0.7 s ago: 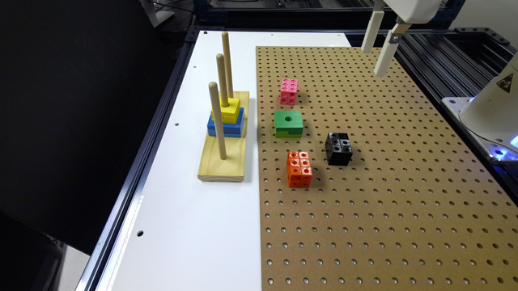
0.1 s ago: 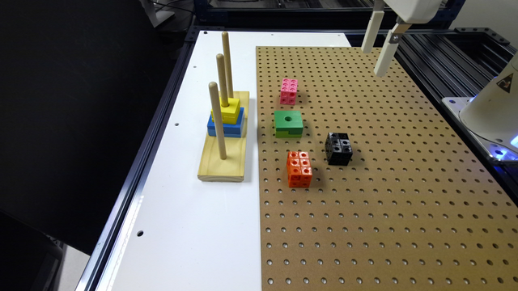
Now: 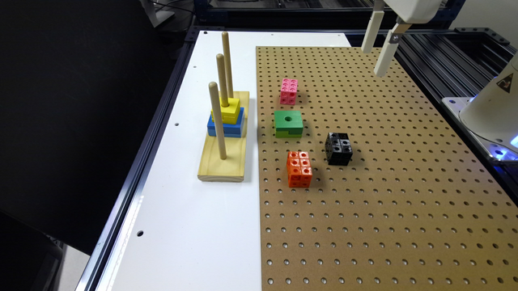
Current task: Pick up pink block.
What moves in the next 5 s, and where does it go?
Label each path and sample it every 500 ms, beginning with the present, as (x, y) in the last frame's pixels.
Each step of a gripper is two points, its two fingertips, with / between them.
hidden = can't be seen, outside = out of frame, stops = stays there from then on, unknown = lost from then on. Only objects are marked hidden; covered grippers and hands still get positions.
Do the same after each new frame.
robot gripper: (379, 75)/(366, 52) (377, 71)/(364, 48) (374, 66)/(362, 44) (368, 62)/(357, 41) (356, 60)/(346, 40) (343, 58)/(335, 38) (335, 55)/(329, 35) (323, 53)/(318, 33) (308, 55)/(304, 35) (304, 62)/(301, 42) (302, 72)/(298, 52)

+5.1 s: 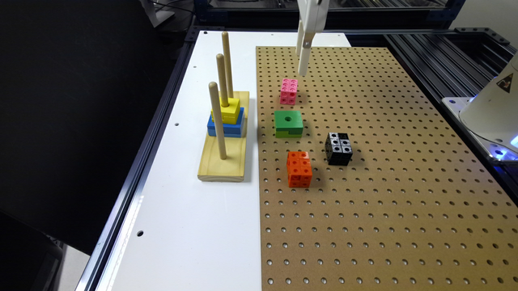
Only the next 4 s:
pink block: (289, 91) (289, 91) (289, 91) (289, 91) (289, 91) (290, 93) (290, 93) (290, 86) (291, 78)
robot gripper: (301, 74)/(298, 54) (295, 82)/(291, 63) (294, 89)/(290, 68) (292, 97)/(288, 76) (290, 105)/(287, 83) (289, 107)/(287, 87) (289, 107)/(287, 88) (290, 101)/(287, 81) (291, 93)/(288, 73)

